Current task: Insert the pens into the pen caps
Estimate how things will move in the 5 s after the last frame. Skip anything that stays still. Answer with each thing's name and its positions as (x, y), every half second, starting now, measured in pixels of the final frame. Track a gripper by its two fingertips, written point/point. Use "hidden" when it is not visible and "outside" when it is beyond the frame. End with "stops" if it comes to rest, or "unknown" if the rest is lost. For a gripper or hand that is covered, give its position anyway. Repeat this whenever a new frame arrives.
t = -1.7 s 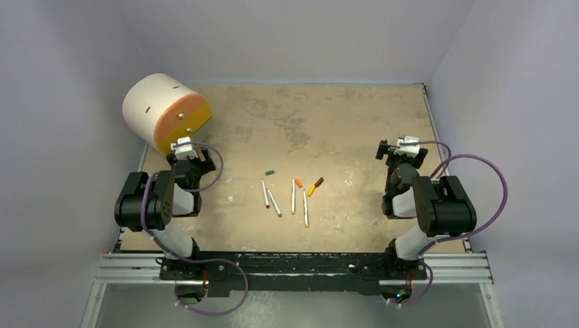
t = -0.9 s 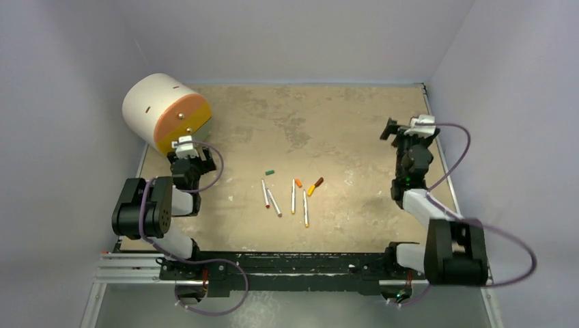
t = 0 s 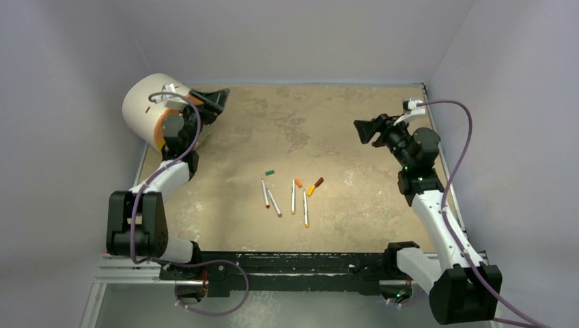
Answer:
white pen with yellow end: (306, 208) (306, 208) (306, 208) (306, 208) (306, 208) (306, 208) (306, 206) (305, 191) (314, 146) (325, 111) (323, 113)
robot's left gripper: (218, 100)/(229, 91) (181, 90)/(198, 75) (195, 108)/(214, 94) (163, 98)/(184, 83) (196, 113)/(217, 104) (199, 119)/(220, 111) (196, 117)/(217, 109) (201, 114)/(222, 107) (277, 107)/(288, 109) (307, 110)/(308, 120) (326, 120)/(325, 123)
robot's right gripper: (356, 121)/(371, 119) (357, 130)/(364, 131) (323, 161)/(337, 159) (331, 157)/(345, 157) (302, 191)/(318, 188) (297, 202)/(310, 200) (301, 203)/(304, 202) (304, 186)/(304, 186) (326, 115)/(326, 115) (327, 106)/(327, 106) (323, 108)/(323, 108)

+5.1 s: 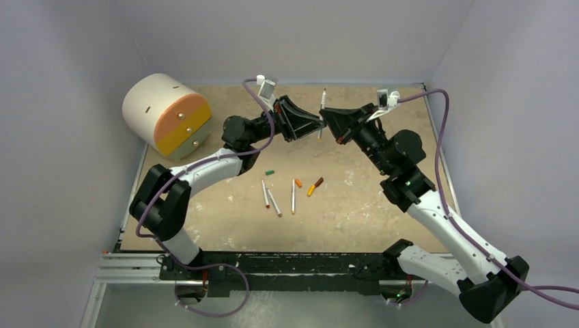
white pen with yellow end: (322, 113) (324, 118) (323, 120) (324, 121) (300, 110) hidden hidden hidden hidden hidden (277, 126)
yellow pen cap: (311, 189) (311, 189) (311, 189) (311, 189) (311, 189) (311, 189) hidden hidden (311, 189) (312, 183) (320, 135)
robot's left gripper: (327, 122)/(326, 123) (328, 127)/(328, 128) (328, 122)/(329, 127) (329, 120)/(329, 122) (313, 115)/(314, 116) (265, 115)/(267, 116) (257, 122)/(260, 123) (253, 120)/(256, 121) (253, 120)/(255, 121) (254, 120)/(256, 121) (284, 125)/(285, 126)
robot's right gripper: (323, 108)/(323, 108) (322, 108)/(326, 107) (324, 108)/(324, 108) (324, 110)/(324, 110) (329, 111)/(348, 108) (323, 168)/(331, 169) (303, 191)/(316, 192) (301, 190)/(313, 191) (306, 186)/(313, 186) (309, 185)/(309, 185) (325, 123)/(325, 123)

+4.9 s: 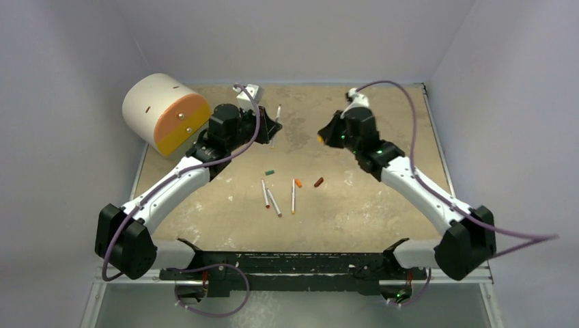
white pen with yellow end: (275, 126) (296, 125) (309, 125) (310, 126) (310, 125) (310, 125) (310, 125) (310, 126) (310, 128) (312, 126) (316, 131)
yellow pen cap: (320, 139) (319, 108) (316, 91) (314, 94) (313, 98) (314, 102) (314, 106) (315, 108) (315, 110) (317, 108) (322, 113)
robot's left gripper: (279, 125)/(281, 125) (310, 122)/(311, 123) (314, 123)/(315, 124) (315, 125)/(316, 126) (315, 126)/(316, 127) (312, 120)/(313, 122) (313, 120)/(314, 122) (314, 125)/(315, 126) (314, 126)/(315, 128) (316, 122)/(317, 123) (322, 127)/(323, 129)
robot's right gripper: (320, 133)/(320, 133) (325, 87)/(325, 87) (318, 87)/(318, 87) (316, 87)/(316, 87) (315, 93)/(315, 93) (313, 100)/(313, 100) (310, 110)/(318, 106) (309, 109)/(316, 105) (312, 105)/(313, 105) (314, 105)/(314, 104) (319, 112)/(319, 112)

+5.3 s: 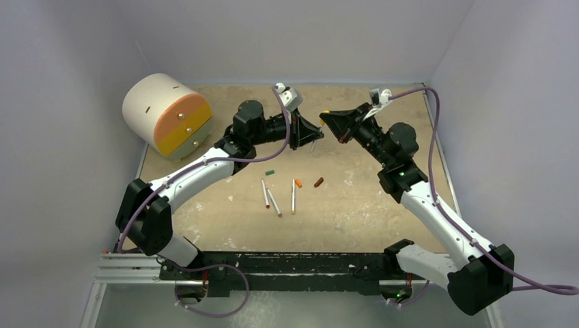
white pen with yellow end: (319, 134) (319, 135) (319, 126) (317, 111) (320, 112) (322, 113) (324, 116) (333, 132) (340, 146) (342, 149) (344, 150)
yellow pen cap: (325, 118) (325, 119) (322, 110) (317, 93) (319, 93) (321, 94) (323, 99) (332, 117) (340, 132) (342, 136) (345, 137)
robot's left gripper: (322, 130)/(323, 131) (323, 130)/(324, 132) (324, 121)/(324, 123) (320, 107)/(321, 108) (325, 110)/(326, 112) (326, 113)/(327, 114) (314, 113)/(323, 116) (285, 120)/(297, 122) (283, 121)/(295, 123) (284, 121)/(296, 123) (275, 122)/(289, 123)
robot's right gripper: (320, 116)/(320, 116) (320, 119)/(320, 119) (317, 125)/(323, 122) (310, 142)/(318, 137) (316, 132)/(322, 129) (318, 128)/(319, 128) (321, 131)/(321, 131) (334, 149)/(334, 149) (339, 159)/(339, 159) (338, 160)/(343, 160) (331, 147)/(341, 148)

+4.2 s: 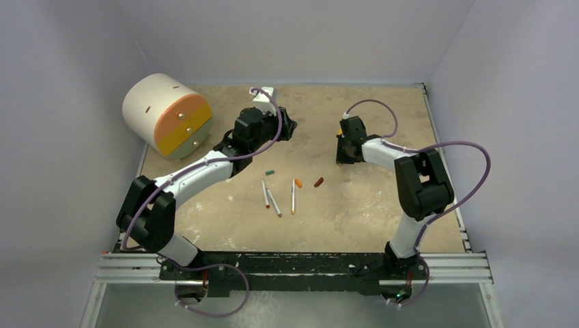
white pen with orange end: (293, 197) (293, 197) (293, 197) (293, 197) (294, 197) (291, 187) (302, 151) (308, 130) (310, 128) (302, 110) (280, 98)
robot's left gripper: (283, 121)/(296, 123) (283, 120)/(296, 122) (251, 125)/(264, 122) (242, 129)/(254, 125) (242, 131)/(254, 127) (244, 131)/(256, 127) (279, 121)/(281, 124) (299, 129)/(298, 136) (310, 134)/(308, 142) (309, 128)/(309, 137) (306, 122)/(308, 129)
robot's right gripper: (340, 160)/(340, 160) (339, 158)/(348, 159) (301, 166)/(312, 164) (291, 185)/(300, 184) (291, 191)/(296, 190) (290, 183)/(290, 183) (311, 132)/(311, 132) (310, 122)/(310, 122) stops

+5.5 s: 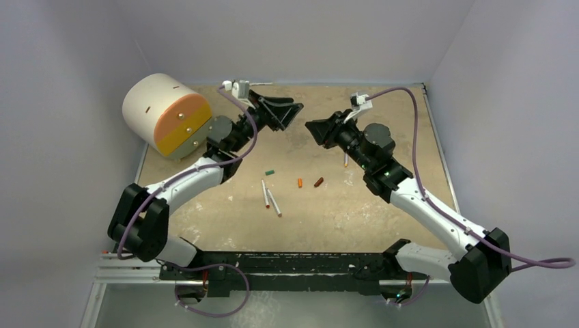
robot's left gripper: (292, 99)/(301, 104) (278, 93)/(292, 95) (274, 107)/(288, 108) (269, 118)/(274, 118) (259, 91)/(275, 89) (254, 90)/(271, 89) (239, 121)/(253, 118) (242, 106)/(256, 103) (241, 119)/(255, 115) (240, 120)/(254, 115) (237, 115)/(251, 110)
robot's right gripper: (307, 122)/(312, 121) (312, 123)/(320, 122) (312, 142)/(325, 142) (320, 160)/(320, 160) (308, 155)/(323, 155) (307, 143)/(326, 142) (293, 147)/(309, 142) (278, 184)/(281, 183) (271, 199)/(282, 192) (275, 207)/(283, 202) (281, 202)/(281, 202)

